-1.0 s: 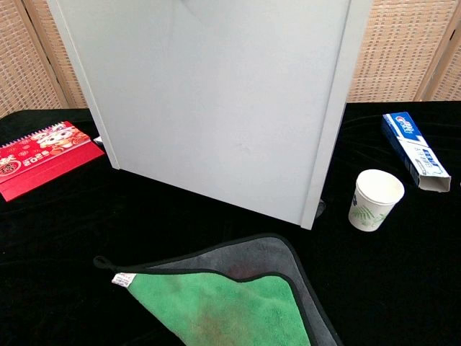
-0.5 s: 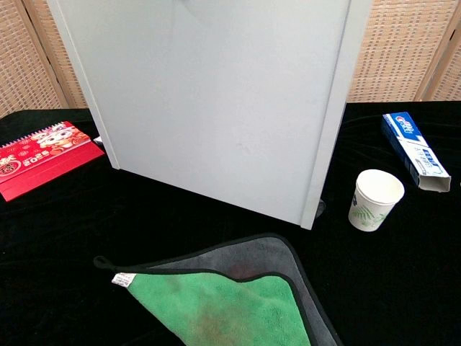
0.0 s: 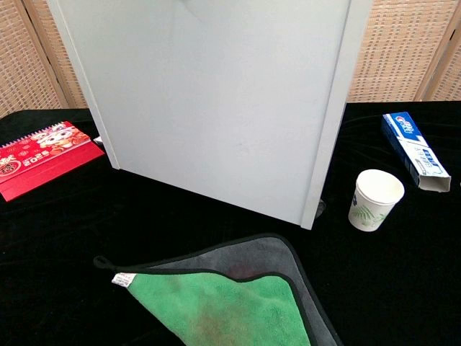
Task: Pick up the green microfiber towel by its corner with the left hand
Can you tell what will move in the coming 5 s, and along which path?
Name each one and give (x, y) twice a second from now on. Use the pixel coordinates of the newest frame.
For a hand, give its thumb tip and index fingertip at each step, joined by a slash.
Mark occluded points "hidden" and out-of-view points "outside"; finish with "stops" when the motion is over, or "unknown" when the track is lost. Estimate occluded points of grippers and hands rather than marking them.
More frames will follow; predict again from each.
green and gray microfiber towel: (243, 298) (243, 298) (243, 298) (243, 298) (243, 298) (242, 295) (231, 280) (212, 251) (223, 203) (213, 181) (204, 187)
left robot hand: outside outside (39, 251)/(63, 219) (102, 277)/(126, 247) (116, 290)/(139, 264) (126, 261)/(140, 252) (136, 195)/(149, 187) (158, 114)/(171, 110) (187, 60)/(201, 55) (176, 29)/(190, 25) (164, 35)/(176, 32)

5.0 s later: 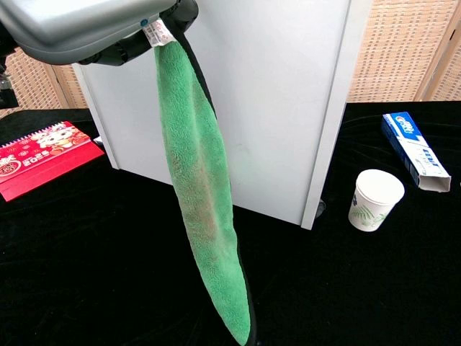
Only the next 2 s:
green and gray microfiber towel: (204, 187) (197, 183) (183, 185) (176, 194) (184, 198)
left robot hand: (164, 35)/(176, 32) (150, 33)/(163, 29) (136, 44)/(150, 38) (106, 78)/(128, 32) (74, 100)/(108, 0)

